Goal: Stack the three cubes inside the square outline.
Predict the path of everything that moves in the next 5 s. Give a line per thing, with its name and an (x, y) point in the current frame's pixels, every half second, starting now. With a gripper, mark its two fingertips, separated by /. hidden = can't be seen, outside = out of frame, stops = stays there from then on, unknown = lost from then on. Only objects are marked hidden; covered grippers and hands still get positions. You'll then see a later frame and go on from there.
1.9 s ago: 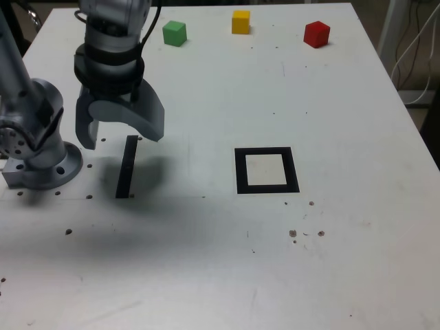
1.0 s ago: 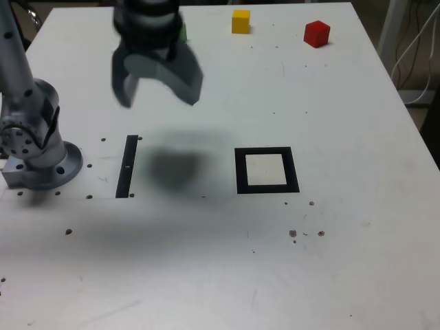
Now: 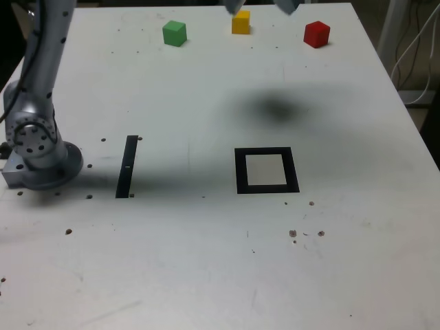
red cube: (317, 34) (317, 34) (317, 34) (317, 34) (317, 34) (317, 34) (317, 34) (317, 34) (316, 34) (310, 19) (294, 2)
gripper: (293, 28)/(241, 6) (326, 13)/outside (332, 9)/outside (334, 23)/(300, 1) (330, 44)/(299, 24) (328, 43)/(304, 29) (328, 41)/(306, 30) (326, 41)/(313, 37) (323, 39)/(315, 36) (317, 28)/(309, 25) outside

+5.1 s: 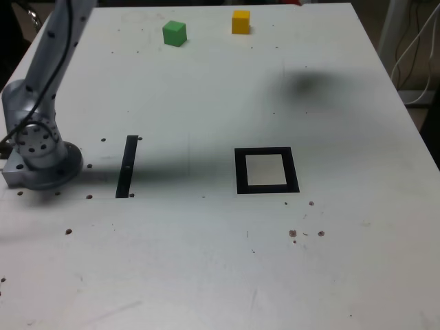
red cube: (290, 0) (267, 8) (262, 63) (258, 126) (252, 148) (263, 157) (269, 155) (269, 158) (268, 162) stops
gripper: outside (271, 12)/(261, 11) (265, 72)/(256, 71) (253, 133)/(243, 132) (253, 155)/(242, 155) (265, 163)/(252, 163) (283, 162)/(259, 162) (306, 159)/(253, 158) (304, 157)/(244, 155) (293, 113)/(232, 110) (263, 32)/(208, 26)

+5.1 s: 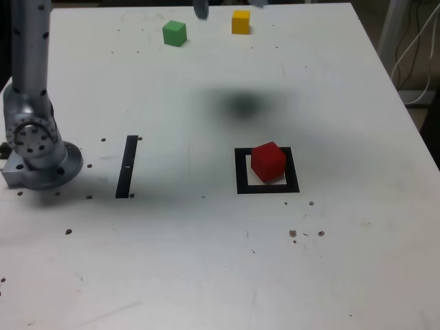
yellow cube: (241, 22) (241, 22) (241, 22) (241, 22) (241, 22) (240, 23) (239, 23) (242, 18) (249, 3) (260, 6) (256, 63)
gripper: (260, 13)/(207, 7) (253, 7)/outside (263, 0)/outside (265, 17)/(227, 12) (263, 33)/(229, 26) (257, 31)/(231, 27) (250, 30)/(233, 28) (246, 29)/(235, 27) (252, 1)/(243, 0) (265, 12)/(254, 10) (257, 74)/(244, 72)

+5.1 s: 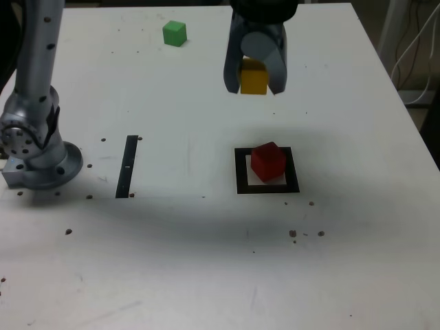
yellow cube: (254, 76) (263, 113) (266, 129) (267, 142) stops
gripper: (256, 86)/(243, 83) (263, 123)/(249, 120) (268, 142)/(254, 139) (278, 155)/(253, 149) (304, 159)/(248, 145) (309, 145)/(248, 133) (278, 80)/(219, 69) (241, 28)/(189, 22) (207, 16)/(161, 9) (191, 22)/(150, 15) (192, 29)/(154, 23)

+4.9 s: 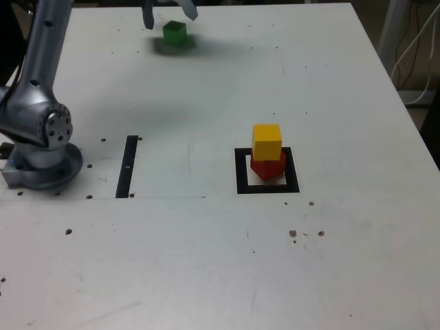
green cube: (175, 34) (175, 34) (175, 34) (175, 34) (180, 27) (195, 7) (210, 22) (225, 45) (241, 69) (251, 87) (261, 106)
gripper: (191, 28)/(152, 22) (191, 39)/(161, 34) (178, 37)/(165, 35) (172, 35)/(166, 35) (171, 25)/(166, 25) (187, 1)/(181, 0) (203, 15)/(197, 14) (221, 34)/(214, 33) (233, 67)/(226, 65) (249, 91)/(242, 88) (258, 108)/(249, 105)

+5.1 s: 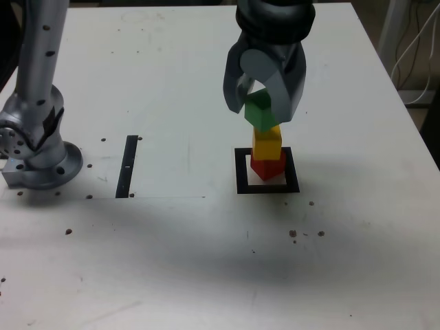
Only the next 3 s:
green cube: (263, 110) (263, 118) (262, 123) (266, 119) (270, 123) stops
gripper: (261, 110)/(250, 106) (272, 124)/(249, 115) (277, 133)/(249, 120) (301, 135)/(251, 112) (305, 138)/(245, 110) (286, 92)/(219, 72) (197, 103)/(135, 80)

